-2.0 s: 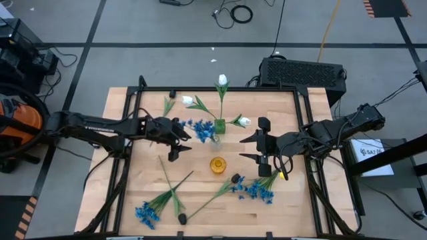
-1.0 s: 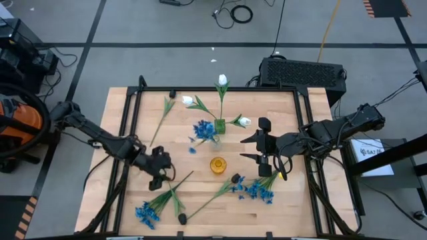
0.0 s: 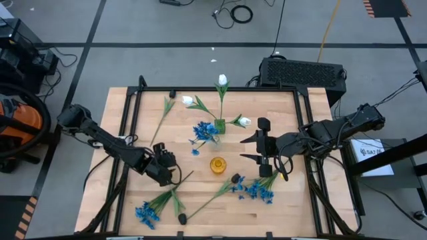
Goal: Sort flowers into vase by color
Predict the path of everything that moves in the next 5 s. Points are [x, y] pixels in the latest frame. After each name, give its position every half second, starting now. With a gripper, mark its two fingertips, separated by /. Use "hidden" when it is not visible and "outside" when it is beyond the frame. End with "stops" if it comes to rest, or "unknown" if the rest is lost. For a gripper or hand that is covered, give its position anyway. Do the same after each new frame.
blue flower bunch: [261, 185] [261, 185] [261, 184] [260, 184] [260, 185] [261, 184] [259, 180] [255, 173] [240, 167] [216, 161] [206, 157]
robot's left gripper: [173, 159]/[175, 169] [180, 166]/[180, 178] [182, 166]/[182, 177] [182, 165]/[182, 176] [182, 165]/[182, 176] [182, 164]/[182, 176] [182, 164]/[183, 175] [189, 169]/[188, 181] [200, 170]/[199, 183] [200, 161]/[201, 175] [200, 165]/[200, 177]
robot's right gripper: [241, 154]/[240, 143] [251, 167]/[250, 157] [278, 189]/[277, 179] [275, 184]/[274, 172] [273, 182]/[272, 174] [272, 180]/[272, 179] [276, 187]/[276, 187] [258, 175]/[258, 175] [236, 155]/[236, 155] [204, 165]/[204, 165] [199, 162]/[199, 161]

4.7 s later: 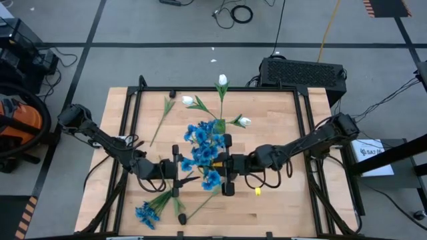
blue flower bunch: [206, 159] [206, 156] [204, 154] [206, 148] [209, 146] [216, 155] [217, 161] [217, 166] stops
robot's left gripper: [200, 164]/[200, 178] [200, 166]/[200, 174] [199, 167]/[199, 167] [198, 168]/[198, 168] [197, 170]/[197, 170] [197, 170]/[197, 170] [196, 172]/[196, 173] stops
robot's right gripper: [200, 165]/[200, 164] [199, 162]/[199, 161] [198, 167]/[198, 162] [198, 171]/[198, 160] [199, 171]/[198, 158] [212, 177]/[210, 163] [216, 175]/[214, 161] [208, 174]/[207, 157] [210, 182]/[207, 164] [209, 181]/[206, 163] [203, 179]/[200, 162]

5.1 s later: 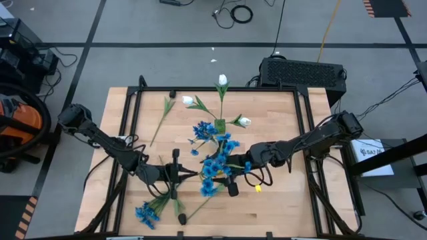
blue flower bunch: [218, 165] [218, 163] [225, 161] [240, 156] [238, 150] [240, 132] [238, 130] [238, 130] [228, 122] [222, 123] [220, 124]
green vase with white tulips: [219, 113] [219, 113] [219, 113] [219, 113] [219, 113] [218, 113] [213, 109] [213, 108] [212, 108] [210, 107] [207, 106]
robot's left gripper: [197, 174]/[197, 175] [197, 170]/[197, 174] [188, 169]/[188, 182] [168, 184]/[168, 195] [170, 181]/[169, 193] [172, 180]/[171, 191] [173, 179]/[172, 191] [175, 177]/[175, 189] stops
robot's right gripper: [203, 179]/[200, 162] [202, 170]/[202, 170] [210, 168]/[210, 167] [225, 166]/[224, 166] [225, 163]/[225, 163] [223, 137]/[223, 137] [224, 135]/[224, 135] [224, 133]/[224, 133] [217, 125]/[217, 125] [214, 128]/[214, 127] [214, 128]/[215, 128]

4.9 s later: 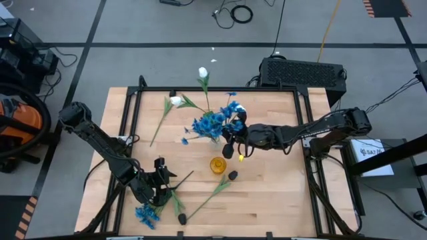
blue flower bunch: [157, 203] [157, 203] [157, 203] [157, 203] [157, 203] [157, 203] [157, 203] [157, 205] [156, 205] [157, 185] [152, 170]
black tulip: [174, 196] [174, 196] [174, 196] [174, 196] [174, 196] [174, 196] [174, 196] [173, 197] [173, 197] [181, 193] [187, 193]
robot's left gripper: [177, 177]/[176, 188] [177, 177]/[176, 188] [177, 177]/[176, 188] [177, 175]/[177, 186] [179, 156]/[183, 167] [180, 166]/[182, 176] [166, 181]/[166, 192] [156, 194]/[158, 203] [157, 195]/[159, 204] [158, 182]/[158, 183] [148, 167]/[149, 168]
robot's right gripper: [214, 128]/[214, 127] [214, 132]/[217, 126] [219, 139]/[224, 127] [224, 142]/[230, 129] [231, 143]/[236, 128] [241, 143]/[246, 127] [246, 149]/[249, 132] [246, 149]/[249, 131] [244, 146]/[246, 128] stops

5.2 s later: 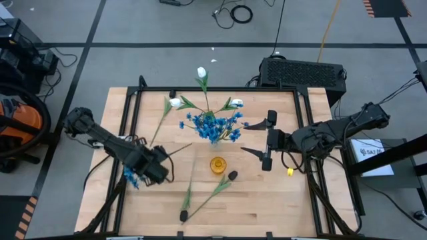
blue flower bunch: [151, 165] [155, 154] [156, 160] [157, 169] [159, 174] [159, 180] [161, 182] [164, 185] [165, 185] [171, 183] [192, 173]
robot's left gripper: [149, 160]/[149, 161] [153, 149]/[154, 150] [152, 155]/[153, 156] [157, 165]/[157, 166] [159, 166]/[160, 167] [160, 174]/[161, 175] [162, 178]/[163, 179] [165, 184]/[165, 185] [165, 182]/[166, 183] [166, 176]/[166, 187] [163, 169]/[163, 181]
robot's right gripper: [241, 147]/[244, 129] [236, 151]/[237, 133] [216, 163]/[215, 146] [203, 170]/[202, 154] [206, 182]/[206, 166] [208, 195]/[209, 176] [184, 190]/[185, 173] [177, 188]/[177, 173] [176, 182]/[175, 176] [180, 180]/[179, 180] [199, 183]/[199, 182]

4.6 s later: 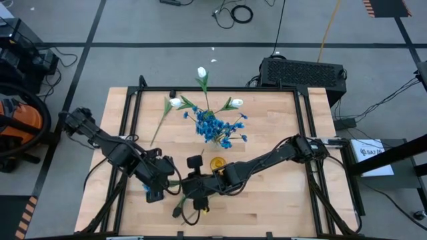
blue flower bunch: [173, 183] [199, 169] [225, 155] [241, 150] [234, 154] [224, 163] [218, 171] [213, 171] [211, 169] [222, 160] [219, 147]
robot's left gripper: [166, 174]/[167, 186] [162, 166]/[160, 179] [170, 150]/[170, 164] [205, 160]/[206, 175] [223, 165]/[224, 180] [225, 162]/[226, 177] [230, 156]/[230, 171] [232, 160]/[232, 168] [231, 162]/[231, 163] [218, 159]/[218, 160] [211, 161]/[211, 162]
robot's right gripper: [183, 180]/[183, 180] [206, 178]/[206, 178] [249, 151]/[249, 151] [250, 153]/[250, 153] [231, 158]/[231, 157] [221, 165]/[220, 164] [221, 171]/[220, 170] [218, 171]/[218, 170] [218, 171]/[218, 169] [221, 169]/[221, 157] [225, 165]/[226, 146]

